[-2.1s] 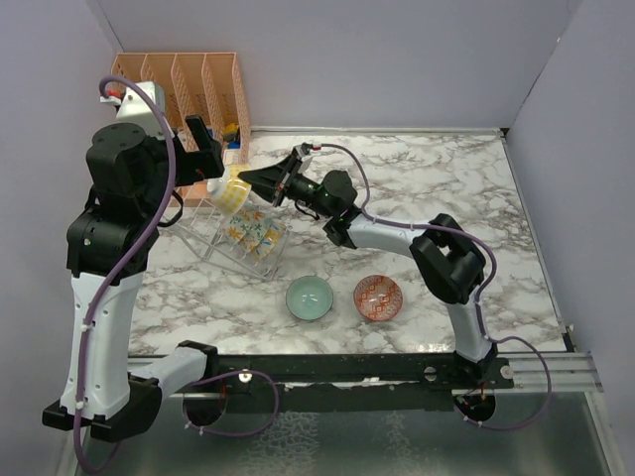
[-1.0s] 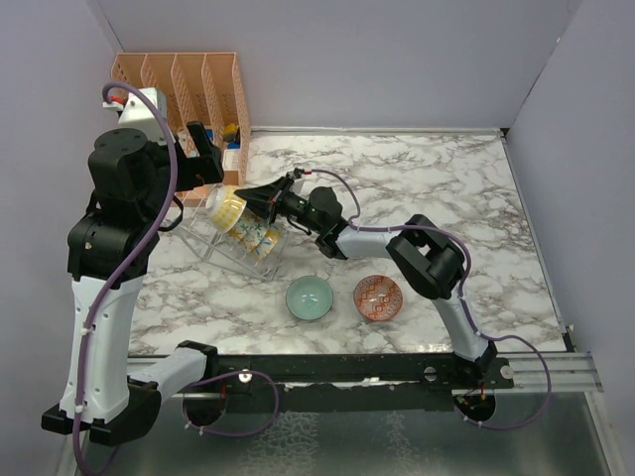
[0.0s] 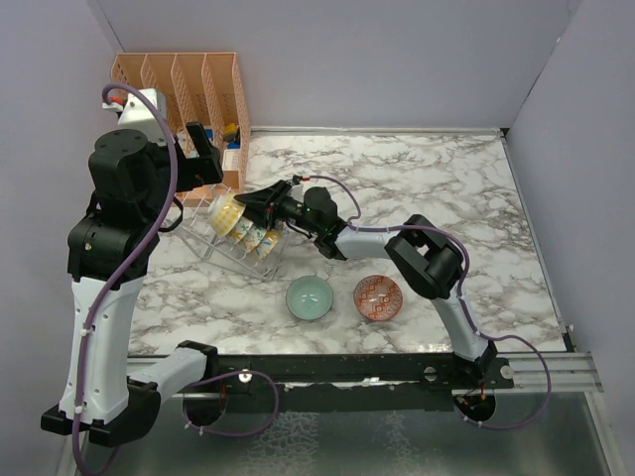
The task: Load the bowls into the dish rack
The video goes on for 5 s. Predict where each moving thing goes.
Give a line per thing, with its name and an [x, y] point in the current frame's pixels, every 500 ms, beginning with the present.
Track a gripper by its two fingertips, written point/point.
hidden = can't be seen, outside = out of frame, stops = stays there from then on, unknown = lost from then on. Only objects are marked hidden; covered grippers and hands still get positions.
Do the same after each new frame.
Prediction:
blue zigzag bowl with red interior: [378, 297] [378, 297] [378, 297] [378, 297] [378, 297] [378, 297] [379, 297] [386, 294] [345, 233] [250, 201] [215, 175]
robot's left gripper: [169, 155]/[217, 150] [169, 155]/[216, 150] [169, 158]/[217, 152] [170, 158]/[217, 152] [188, 161]/[233, 157] [193, 180]/[236, 177] [194, 184]/[237, 182] [195, 185]/[237, 183] [187, 167]/[231, 164] [169, 152]/[217, 151] [171, 155]/[218, 157]
robot's right gripper: [235, 200]/[234, 208] [238, 204]/[238, 213] [248, 209]/[250, 218] [282, 216]/[295, 224] [363, 283]/[383, 280] [351, 312]/[371, 307] [355, 305]/[367, 302] [365, 301]/[367, 300] [318, 234]/[320, 234] [244, 197]/[244, 198] [210, 167]/[210, 168]

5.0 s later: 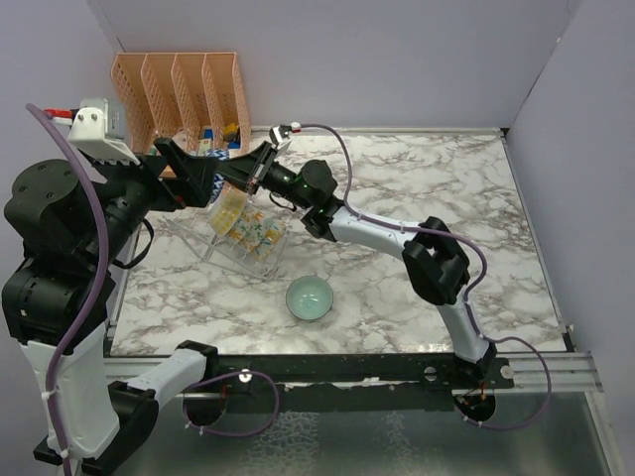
blue zigzag bowl with red interior: [215, 175] [209, 193] [207, 204] [211, 206] stops
robot's right gripper: [210, 167]/[210, 168] [206, 177]/[205, 178] [207, 188]/[207, 190] [214, 195]/[214, 200] [218, 196]/[219, 205] [220, 196]/[224, 206] [230, 197]/[234, 207] [239, 208]/[246, 217] [239, 211]/[248, 219] [241, 208]/[250, 216] [233, 197]/[242, 205]

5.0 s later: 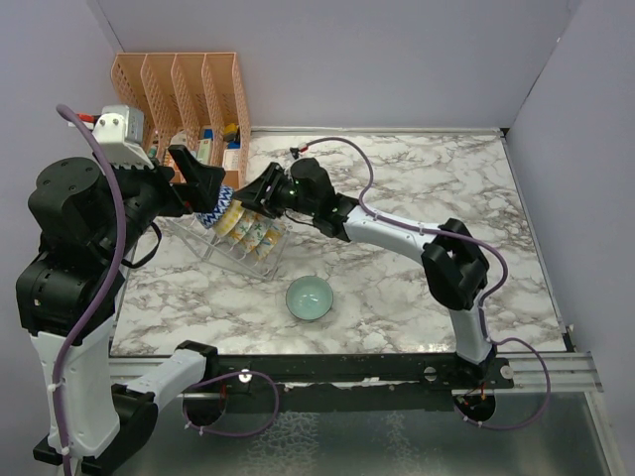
pale green bowl: [310, 297] [310, 297] [310, 297] [310, 297] [310, 297] [303, 290] [289, 274] [275, 258] [203, 228] [185, 189] [186, 188]
robot's left gripper: [177, 166]/[223, 168] [177, 166]/[224, 167] [177, 166]/[224, 167] [174, 170]/[221, 171] [170, 174]/[217, 175] [169, 175]/[216, 176] [168, 175]/[216, 177] [159, 168]/[208, 170] [146, 163]/[197, 168] [143, 163]/[194, 170] [141, 165]/[193, 172]
robot's right gripper: [233, 197]/[241, 205] [245, 194]/[254, 201] [278, 251]/[298, 247] [284, 321]/[303, 306] [291, 320]/[305, 307] [293, 316]/[302, 309] [298, 307]/[299, 306] [256, 260]/[257, 259] [202, 220]/[202, 221] [184, 179]/[184, 181] [186, 173]/[186, 174]

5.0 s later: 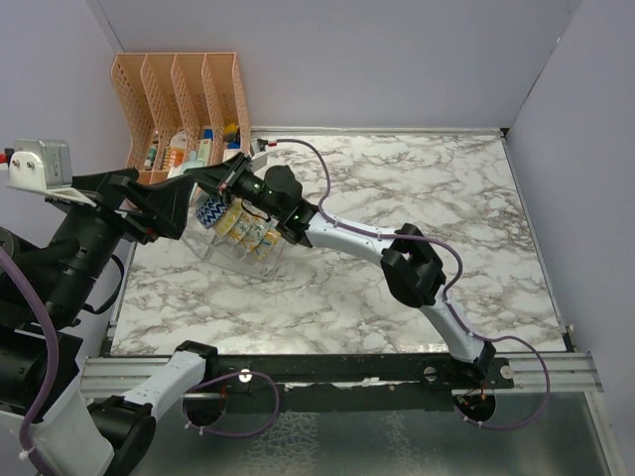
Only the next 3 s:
pale green bowl: [187, 187] [190, 194] [192, 195] [194, 196] [196, 197] hidden hidden
robot's left gripper: [141, 166]/[193, 172] [145, 170]/[196, 176] [148, 170]/[199, 177] [150, 169]/[201, 176] [151, 169]/[202, 176] [156, 171]/[206, 177] [176, 174]/[222, 176]
robot's right gripper: [186, 174]/[186, 175] [190, 179]/[190, 180] [197, 186]/[198, 190] [198, 184]/[201, 193] [203, 188]/[208, 199] [215, 193]/[220, 204] [243, 196]/[253, 206]

